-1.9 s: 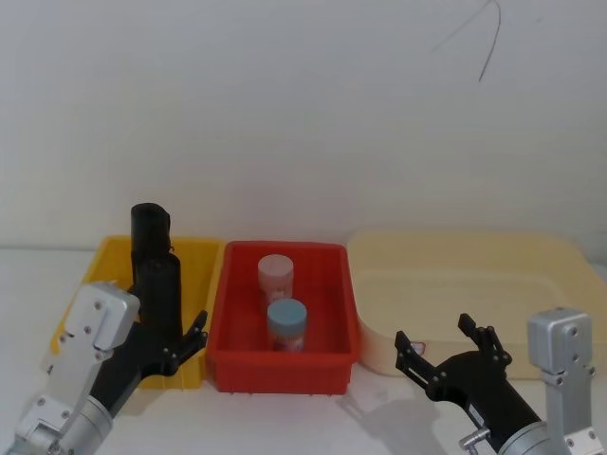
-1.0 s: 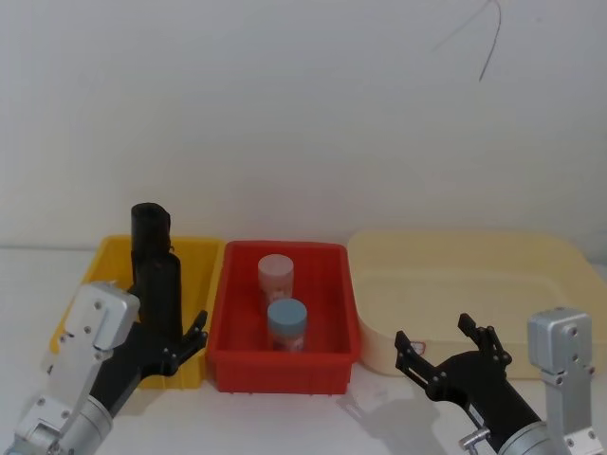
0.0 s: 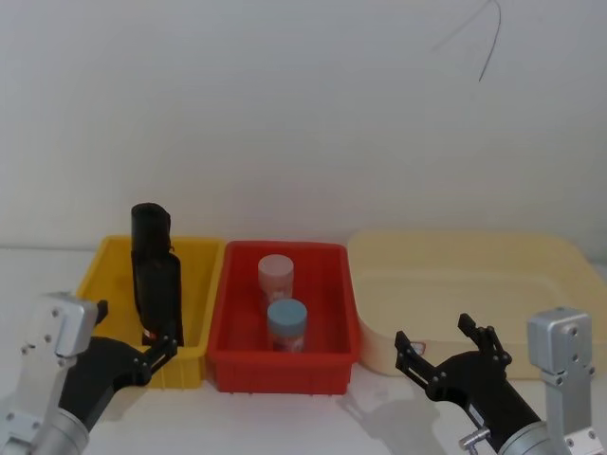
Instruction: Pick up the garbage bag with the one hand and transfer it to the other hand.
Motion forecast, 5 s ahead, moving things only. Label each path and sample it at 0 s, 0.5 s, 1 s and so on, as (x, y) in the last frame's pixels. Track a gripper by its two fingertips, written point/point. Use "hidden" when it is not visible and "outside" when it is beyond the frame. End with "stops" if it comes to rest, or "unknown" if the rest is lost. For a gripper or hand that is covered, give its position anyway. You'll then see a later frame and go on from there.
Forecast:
black garbage bag roll: (160, 304) (160, 304) (160, 304) (160, 304) (163, 290) (193, 231) (253, 215) (309, 235) (345, 254) (356, 263) (358, 264)
robot's left gripper: (111, 304)/(175, 326) (123, 298)/(184, 314) (140, 277)/(199, 292) (153, 260)/(191, 268) (158, 235)/(191, 243) (186, 172)/(220, 184) (252, 152)/(284, 166) (325, 182)/(353, 197) (355, 200)/(382, 216) (363, 206)/(390, 222) (366, 208)/(392, 224)
robot's right gripper: (398, 335)/(459, 316) (398, 335)/(459, 316) (398, 335)/(459, 316) (398, 335)/(459, 316) (398, 335)/(459, 316) (398, 335)/(459, 316) (398, 335)/(459, 316) (398, 335)/(459, 316) (398, 335)/(459, 316) (382, 327)/(442, 305) (341, 308)/(396, 279)

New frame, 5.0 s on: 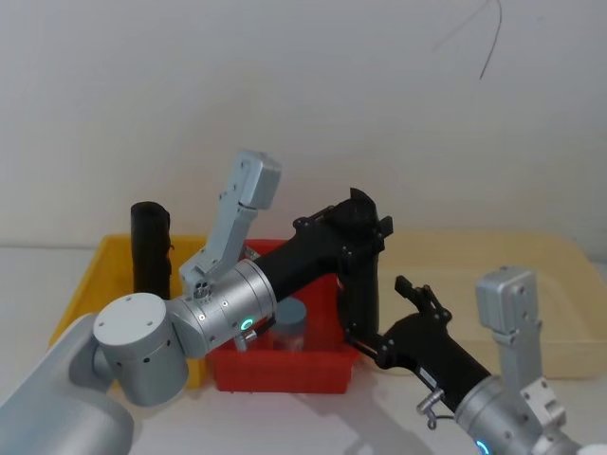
black garbage bag roll: (358, 264) (358, 264) (358, 264) (353, 266) (353, 268) (360, 268) (368, 269) (410, 281) (460, 295) (485, 307) (503, 318)
robot's left gripper: (366, 208)/(392, 224) (367, 208)/(393, 224) (367, 209)/(393, 224) (367, 209)/(393, 224) (367, 209)/(394, 225) (357, 203)/(403, 231) (356, 203)/(404, 231) (356, 203)/(404, 231) (356, 203)/(404, 231) (345, 201)/(394, 228) (289, 195)/(341, 217)
robot's right gripper: (341, 308)/(396, 279) (337, 299)/(388, 270) (328, 285)/(377, 258) (312, 267)/(349, 247) (315, 274)/(338, 264) (319, 284)/(343, 275) (329, 274)/(354, 267) (385, 243)/(411, 241) (453, 233)/(485, 234) (465, 233)/(520, 234) (468, 212)/(527, 205)

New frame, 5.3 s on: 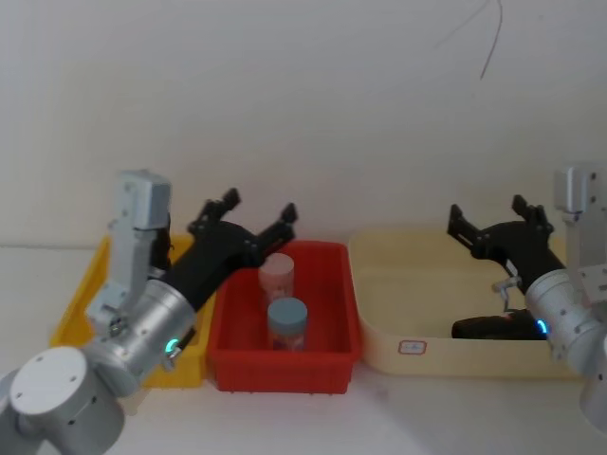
robot's left gripper: (245, 193)/(300, 211) (159, 192)/(219, 204) (118, 195)/(181, 205) (106, 196)/(169, 205) stops
robot's right gripper: (454, 207)/(513, 197) (394, 231)/(449, 216) (321, 265)/(372, 245) (248, 308)/(295, 282) (227, 324)/(272, 298) (237, 312)/(282, 286) (241, 316)/(286, 286) (254, 311)/(298, 282) (261, 308)/(304, 280) (262, 307)/(305, 279) (263, 314)/(306, 287)

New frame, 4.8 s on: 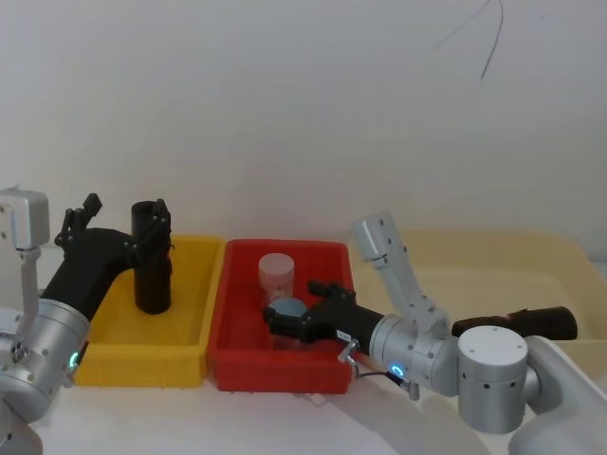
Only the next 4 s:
jar with blue lid: (286, 331) (286, 331) (287, 327) (287, 324) (306, 276) (365, 229) (412, 249) (432, 286) (441, 308)
robot's right gripper: (263, 310)/(306, 283) (261, 320)/(304, 293) (261, 323)/(296, 301) (266, 319)/(294, 301) (284, 266)/(314, 250) (345, 206)/(378, 192) (400, 220)/(434, 209) (398, 237)/(449, 221) unknown

